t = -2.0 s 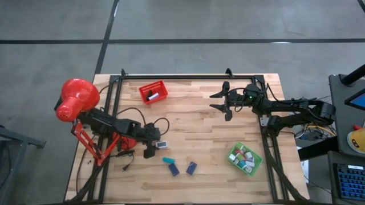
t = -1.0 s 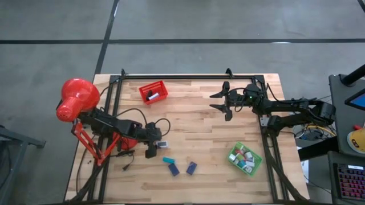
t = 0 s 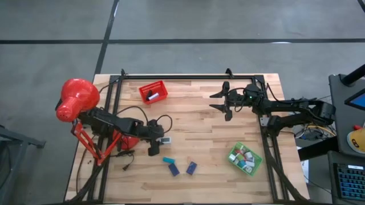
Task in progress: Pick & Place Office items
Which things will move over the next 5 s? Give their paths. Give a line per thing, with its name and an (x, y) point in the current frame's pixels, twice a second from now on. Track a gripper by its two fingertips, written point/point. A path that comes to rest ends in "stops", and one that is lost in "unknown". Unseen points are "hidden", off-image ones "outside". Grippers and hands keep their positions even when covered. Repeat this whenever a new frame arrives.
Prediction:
white box with dark label: (165, 141) (161, 116) (157, 90) (157, 87) (158, 90) (159, 93) (159, 93) (159, 93) hidden (159, 93) (159, 93)
robot's left gripper: (163, 137)/(164, 143) (167, 113)/(169, 119) (155, 89)/(159, 92) (153, 86)/(157, 89) (155, 91)/(159, 94) (155, 90)/(160, 95) (156, 90)/(161, 95) (163, 89)/(166, 96) (173, 111)/(172, 120) (176, 132)/(172, 142) (171, 144)/(167, 153)

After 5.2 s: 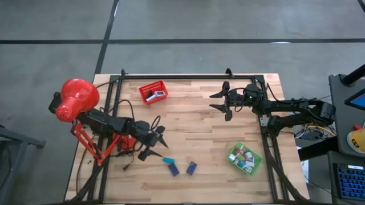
small teal box: (168, 160) (168, 160) (168, 160) (168, 160) (169, 159) (171, 152) (173, 137) (173, 119) (172, 114) stops
robot's left gripper: (168, 148)/(163, 157) (171, 153)/(165, 161) (175, 159)/(167, 166) (175, 156)/(169, 163) (175, 155)/(169, 162) (177, 149)/(172, 157) (178, 131)/(176, 140) (173, 111)/(176, 118) (173, 107)/(176, 113) (167, 103)/(174, 106) (167, 108)/(175, 110)

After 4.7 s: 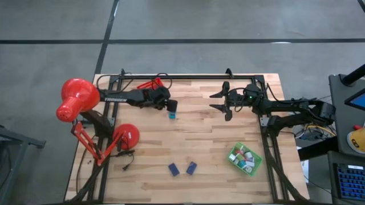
small teal box: (172, 114) (172, 114) (172, 114) (171, 114) (170, 114) (170, 114) hidden hidden hidden (156, 91) (156, 91)
robot's left gripper: (165, 104)/(173, 105) (169, 111)/(176, 112) (169, 111)/(177, 111) (169, 112)/(176, 113) (169, 113)/(174, 113) (171, 113)/(172, 113) (175, 100)/(177, 101) (160, 90)/(162, 90) (157, 88)/(159, 88) (157, 90)/(159, 90) (156, 88)/(162, 90)

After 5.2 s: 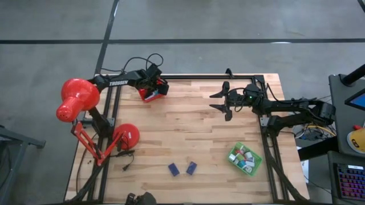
robot's left gripper: (156, 88)/(163, 90) (155, 87)/(162, 89) (174, 94)/(177, 101) (186, 120)/(184, 129) (184, 143)/(179, 151) (176, 162)/(167, 167) (176, 169)/(167, 173) (181, 169)/(172, 173) stops

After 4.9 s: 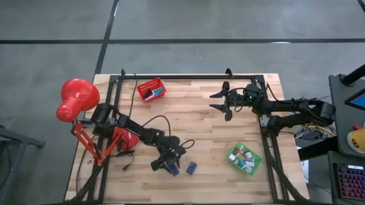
small dark blue box: (174, 169) (174, 169) (176, 168) (181, 154) (183, 125) (179, 101) (166, 91) (157, 89) stops
robot's left gripper: (179, 168)/(171, 173) (178, 169)/(172, 173) (178, 169)/(173, 172) (183, 154)/(179, 158) (187, 124)/(186, 129) (182, 98)/(183, 101) (161, 89)/(165, 92) (153, 91)/(157, 94) stops

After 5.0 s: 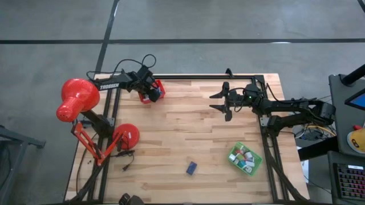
robot's left gripper: (150, 91)/(156, 95) (163, 84)/(166, 91) (176, 105)/(172, 113) stops
robot's right gripper: (209, 105)/(209, 97) (209, 105)/(209, 97) (209, 105)/(209, 97) (209, 105)/(209, 97) (209, 105)/(209, 97) (209, 105)/(209, 97) (206, 106)/(206, 98) (205, 126)/(204, 118) (203, 139)/(200, 132) (199, 146)/(194, 140) (197, 155)/(192, 149)

